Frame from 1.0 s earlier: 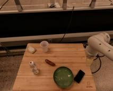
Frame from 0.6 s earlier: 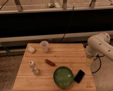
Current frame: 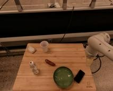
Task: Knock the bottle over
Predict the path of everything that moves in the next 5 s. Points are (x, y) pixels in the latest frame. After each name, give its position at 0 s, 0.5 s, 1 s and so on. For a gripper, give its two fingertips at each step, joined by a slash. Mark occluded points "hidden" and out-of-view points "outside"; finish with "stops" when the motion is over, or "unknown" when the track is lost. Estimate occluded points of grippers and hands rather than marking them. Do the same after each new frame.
robot's right gripper: (87, 65)/(83, 53) (87, 65)/(83, 53) (83, 66)/(79, 53) (78, 66)/(73, 54) (71, 67)/(65, 55) (66, 68)/(60, 56) (62, 70)/(56, 58) (59, 70)/(53, 60) (56, 67)/(54, 64) (53, 67)/(53, 66) (52, 67)/(51, 66)

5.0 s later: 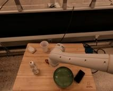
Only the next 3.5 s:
clear plastic bottle with white cap: (34, 68) (34, 68) (34, 68) (34, 68) (34, 68) (31, 68) (25, 67) (16, 68)
robot's right gripper: (52, 67)/(51, 66) (51, 67)/(50, 67) (49, 68)/(48, 67) (46, 69)/(45, 68) (40, 70)/(39, 69) (34, 70)/(33, 69) (30, 71)/(29, 70) (28, 71)/(27, 71)

